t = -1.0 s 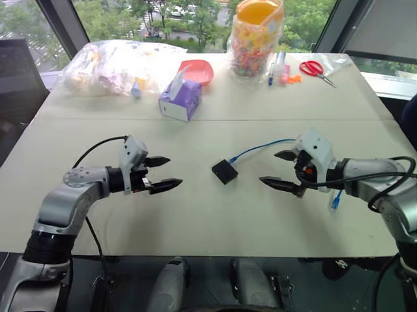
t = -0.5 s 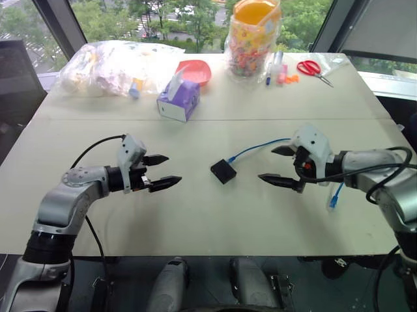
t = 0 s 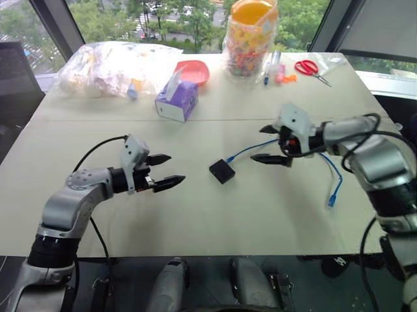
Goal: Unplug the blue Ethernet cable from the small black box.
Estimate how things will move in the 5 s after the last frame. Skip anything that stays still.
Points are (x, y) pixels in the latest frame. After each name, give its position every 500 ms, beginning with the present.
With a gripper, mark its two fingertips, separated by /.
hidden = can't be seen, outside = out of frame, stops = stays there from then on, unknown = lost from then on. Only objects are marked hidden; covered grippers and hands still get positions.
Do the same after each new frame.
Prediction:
small black box: (223, 172) (223, 172) (212, 169) (208, 132) (194, 136) (192, 145) (189, 147) (184, 148) (181, 149) (182, 156) (182, 159)
blue Ethernet cable: (298, 156) (298, 156) (293, 153) (289, 148) (280, 153) (279, 156) (276, 158) (274, 159) stops
left gripper: (171, 157)/(186, 177) (167, 157)/(182, 176) (166, 156)/(181, 175) (175, 142)/(191, 159) (190, 134)/(202, 149) (193, 138)/(199, 145) (191, 140)/(195, 146) (187, 140)/(190, 147) (185, 140)/(187, 148) (186, 148)/(189, 155) (187, 151)/(190, 157)
right gripper: (259, 131)/(250, 157) (233, 138)/(231, 163) (220, 157)/(221, 163) (220, 126)/(220, 130) (207, 126)/(208, 133) (204, 134)/(206, 140) (204, 136)/(201, 146) (203, 138)/(196, 150) (201, 139)/(193, 152) (198, 146)/(194, 157) (198, 150)/(195, 158)

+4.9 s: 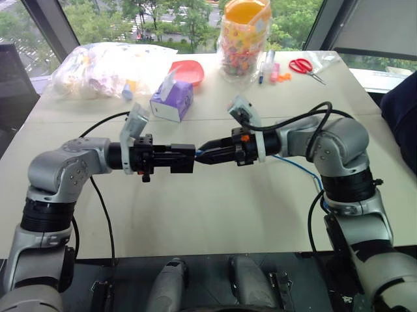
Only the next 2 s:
small black box: (182, 159) (182, 160) (176, 162) (189, 164) (198, 146)
blue Ethernet cable: (275, 161) (274, 162) (288, 162) (307, 148) (310, 150)
left gripper: (187, 151)/(190, 157) (187, 151)/(190, 158) (180, 154)/(182, 161) (194, 159)/(197, 165) (202, 143)/(207, 151)
right gripper: (198, 149)/(195, 159) (199, 153)/(196, 157) (220, 157)/(219, 161) (239, 137)/(237, 139) (258, 129)/(240, 142)

